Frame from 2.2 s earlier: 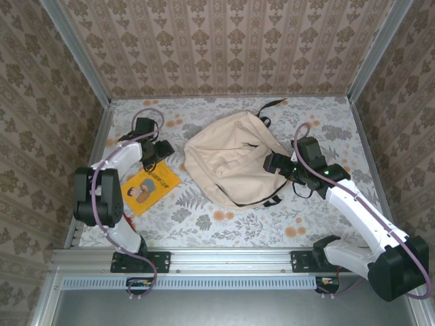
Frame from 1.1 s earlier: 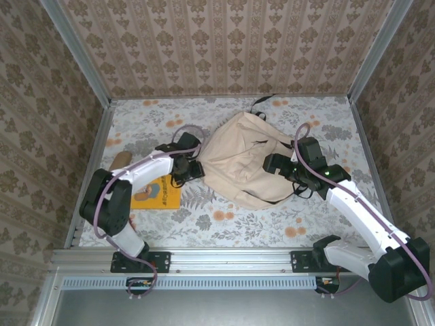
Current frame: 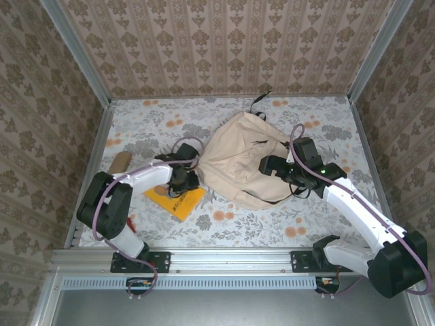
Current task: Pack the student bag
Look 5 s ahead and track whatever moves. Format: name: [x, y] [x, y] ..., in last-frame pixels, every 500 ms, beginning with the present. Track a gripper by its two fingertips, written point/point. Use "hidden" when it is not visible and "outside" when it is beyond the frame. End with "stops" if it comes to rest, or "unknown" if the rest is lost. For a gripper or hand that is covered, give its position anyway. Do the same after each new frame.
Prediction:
yellow picture book: [174, 193] [179, 194] [183, 195] [188, 196] [189, 195] [188, 194] [188, 186] [190, 174] [182, 169] [171, 164] [187, 155]
robot's left gripper: [189, 189]/[193, 188] [193, 192]/[202, 189] [167, 206]/[179, 197] [170, 211]/[177, 204] [173, 209]/[178, 205] [173, 208]/[177, 205] [164, 200]/[176, 189] [174, 188]/[185, 174] [184, 177]/[186, 174] [167, 170]/[169, 168] [186, 159]/[188, 158]
robot's right gripper: [262, 166]/[282, 173] [248, 181]/[265, 183] [217, 193]/[233, 190] [201, 199]/[211, 196] [203, 200]/[210, 197] [196, 195]/[200, 194] [194, 187]/[195, 186] [205, 175]/[206, 175] [210, 172]/[211, 172] [248, 144]/[266, 148] [270, 155]/[290, 160]

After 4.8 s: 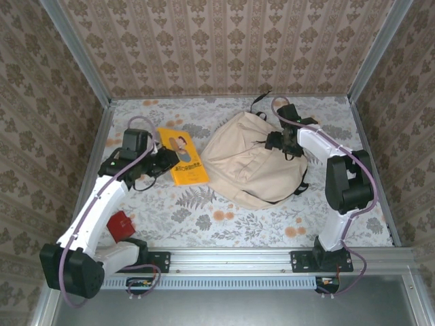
yellow picture book: [180, 156] [202, 152] [211, 141] [214, 129] [217, 121] [223, 114] [253, 129] [283, 144] [303, 156] [303, 158] [311, 156]
beige backpack: [251, 162] [244, 162] [239, 161] stops
robot's left gripper: [175, 161]/[178, 159] [201, 158]/[204, 157] [202, 150]/[204, 148] [214, 129]/[216, 127] [216, 118]/[217, 116] [215, 122]/[218, 116] [211, 155]/[225, 146] [233, 180]/[250, 179] [241, 189]/[254, 189] [248, 188]/[248, 188] [237, 146]/[237, 146]
robot's right gripper: [271, 147]/[290, 152] [256, 169]/[275, 177] [243, 154]/[258, 165] [241, 134]/[247, 152] [233, 125]/[232, 140] [236, 127]/[235, 130] [273, 142]/[275, 145] [306, 156]/[308, 158] [307, 165]/[309, 167] [306, 167]/[308, 169] [316, 165]/[319, 167]

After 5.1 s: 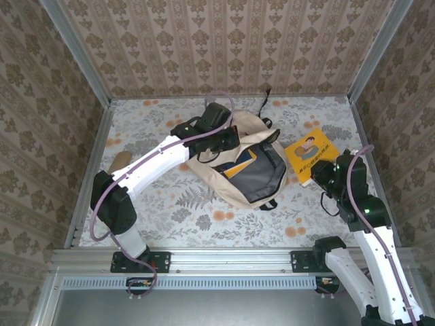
yellow picture book: [312, 156] [285, 162] [270, 161] [254, 160] [245, 154] [235, 148] [235, 148] hidden hidden hidden hidden
robot's left gripper: [237, 142]/[237, 142] [244, 134]/[244, 134] [245, 134]/[245, 134] [245, 133]/[245, 133] [244, 133]/[244, 133] [240, 132]/[240, 132] [240, 133]/[240, 133] [221, 146]/[233, 142] [191, 169]/[204, 162] [205, 172]/[214, 165] [213, 168]/[214, 168]
robot's right gripper: [317, 165]/[319, 167] [296, 169]/[298, 171] [281, 166]/[282, 168] [260, 166]/[262, 168] [254, 157]/[255, 159] [236, 145]/[238, 148] [244, 152]/[254, 165] [281, 171]/[294, 184] [278, 171]/[292, 181] [259, 174]/[272, 183] [262, 173]/[274, 181]

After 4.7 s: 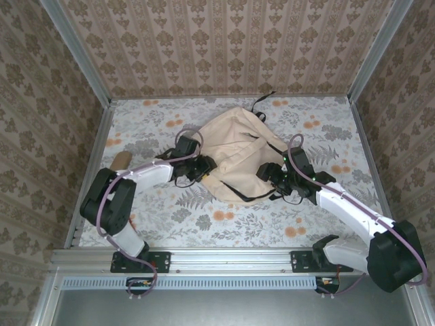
robot's left gripper: [208, 173]/[214, 168] [214, 166]/[214, 166] [213, 158]/[213, 158] [216, 171]/[222, 165] [218, 180]/[223, 176] [219, 180]/[223, 177] [222, 177]/[222, 177] [222, 174]/[222, 174] [223, 172]/[223, 172] stops
robot's right gripper: [259, 174]/[272, 183] [263, 168]/[277, 174] [237, 180]/[249, 180] [228, 187]/[236, 186] [230, 190]/[238, 190] [235, 190]/[242, 190] [234, 193]/[238, 193] [230, 203]/[231, 203] [231, 193]/[237, 194] [226, 184]/[234, 189] [222, 181]/[230, 189]

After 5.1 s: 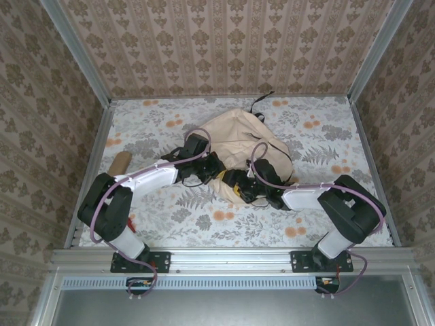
robot's right gripper: [222, 179]/[230, 187] [226, 172]/[232, 179] [228, 174]/[233, 178] [234, 176]/[241, 181] [228, 182]/[237, 189] [223, 176]/[230, 182] [228, 173]/[233, 178] [230, 174]/[234, 178] [232, 173]/[234, 175] [240, 181]/[241, 181] [258, 193]/[258, 193]

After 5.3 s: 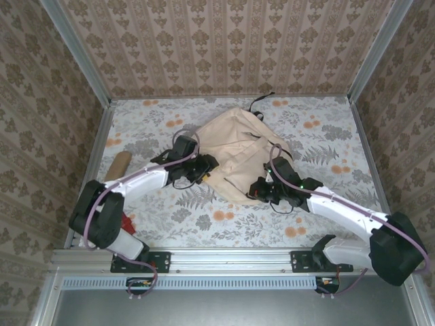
beige backpack: [243, 156] [243, 156] [243, 156] [243, 156] [242, 156] [237, 154] [233, 152] stops
robot's left gripper: [209, 174]/[217, 167] [225, 189]/[231, 183] [230, 190]/[238, 183] [233, 188]/[233, 188] [232, 186]/[232, 186] [222, 179]/[222, 179] [199, 173]/[202, 169] [205, 182]/[215, 171] [214, 180]/[219, 175] [217, 179]/[217, 178] [215, 179]/[215, 179]
robot's right gripper: [250, 192]/[250, 192] [243, 188]/[243, 188] [247, 196]/[247, 196] [252, 200]/[253, 200] [269, 194]/[270, 194] [274, 185]/[275, 185] [243, 179]/[243, 179] [231, 174]/[231, 174] [234, 184]/[234, 184] [254, 180]/[255, 180] [270, 172]/[271, 172]

